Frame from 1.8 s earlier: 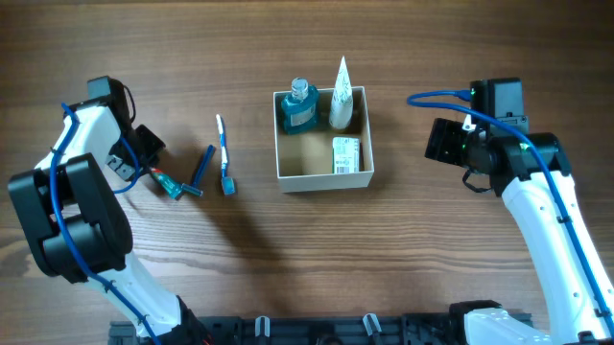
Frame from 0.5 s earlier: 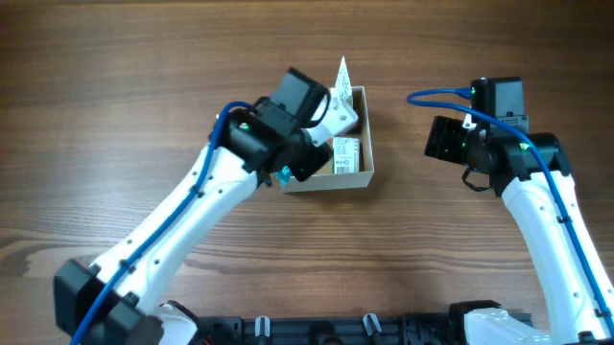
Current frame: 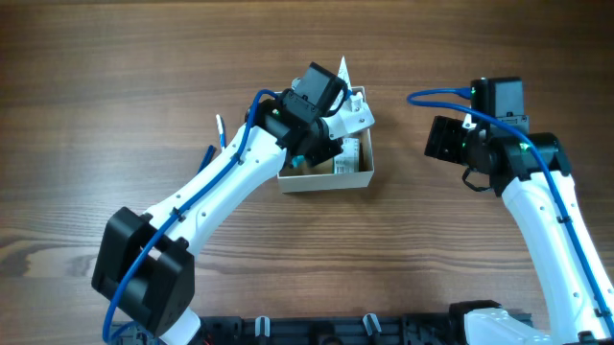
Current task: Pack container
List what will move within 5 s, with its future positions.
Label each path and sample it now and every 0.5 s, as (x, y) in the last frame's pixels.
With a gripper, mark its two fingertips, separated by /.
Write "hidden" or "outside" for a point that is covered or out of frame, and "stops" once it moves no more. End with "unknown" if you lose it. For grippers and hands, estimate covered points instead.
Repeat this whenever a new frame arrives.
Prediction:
blue disposable razor: (200, 172) (200, 172) hidden (200, 172) (200, 172) (200, 172) (195, 170) (193, 170) (192, 170) (194, 169) (208, 162)
robot's left gripper: (330, 130)/(334, 141) (316, 123)/(332, 152) (171, 110)/(224, 123) (172, 156)/(215, 156) (175, 160)/(217, 159) (178, 165)/(208, 164) (185, 167)/(199, 167) (188, 167)/(196, 167) (190, 167)/(193, 167) (194, 169)/(195, 169) (234, 121)/(235, 121)
robot's right gripper: (433, 136)/(474, 145) (433, 136)/(474, 145) (433, 135)/(474, 145) (433, 135)/(474, 145) (433, 135)/(474, 144) (433, 135)/(474, 145) (433, 134)/(474, 144) (433, 133)/(474, 143) (433, 133)/(474, 142) (435, 129)/(476, 140) (480, 131)/(514, 157)

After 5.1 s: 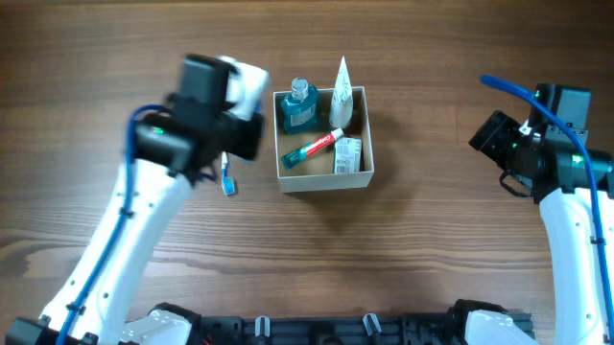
blue disposable razor: (211, 161) (309, 161) (308, 163) (307, 164) hidden hidden hidden (306, 164) stops
robot's left gripper: (260, 126)/(261, 126) (322, 155)/(322, 155) (316, 150)/(317, 151) (314, 137)/(323, 157) (278, 106)/(313, 143) (182, 116)/(226, 118) (201, 152)/(233, 149) (207, 155)/(227, 151) (211, 154)/(233, 151) (218, 153)/(229, 151) (222, 153)/(225, 153)

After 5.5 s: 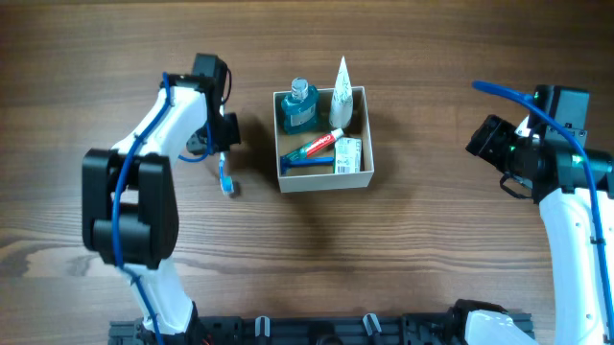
blue and white toothbrush: (224, 153) hidden hidden hidden (328, 159) stops
robot's left gripper: (221, 145)/(222, 145) (260, 118)/(260, 119) (327, 140)/(327, 140) (339, 147)/(339, 148) (328, 139)/(333, 156) (325, 133)/(336, 157) (215, 84)/(267, 95) (168, 93)/(219, 84) (150, 106)/(208, 98) (133, 187)/(191, 180) (139, 206)/(194, 196)
robot's right gripper: (476, 136)/(513, 158) (476, 136)/(513, 158) (476, 136)/(513, 158) (476, 136)/(512, 158) (476, 136)/(512, 158) (475, 137)/(513, 158) (458, 116)/(502, 125) (447, 102)/(496, 110) (483, 109)/(542, 116) (468, 171)/(524, 180) (466, 178)/(520, 188)

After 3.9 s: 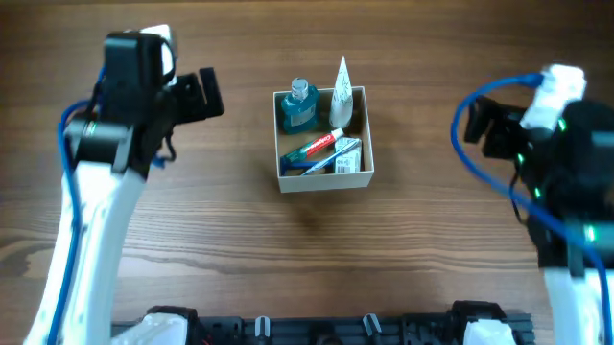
robot's left gripper: (157, 95)/(213, 87) (134, 180)/(193, 173) (137, 202)/(193, 192) (140, 213)/(195, 203) (141, 213)/(196, 203) (141, 213)/(196, 203) (141, 213)/(196, 203) (141, 213)/(196, 203) (141, 213)/(196, 203) (140, 215)/(195, 205) (129, 234)/(180, 216)
robot's right gripper: (478, 99)/(537, 106) (468, 169)/(523, 177) (466, 178)/(520, 188) (466, 166)/(523, 171) (442, 177)/(499, 166) (439, 177)/(497, 163) (432, 176)/(488, 164) (425, 182)/(477, 172) stops

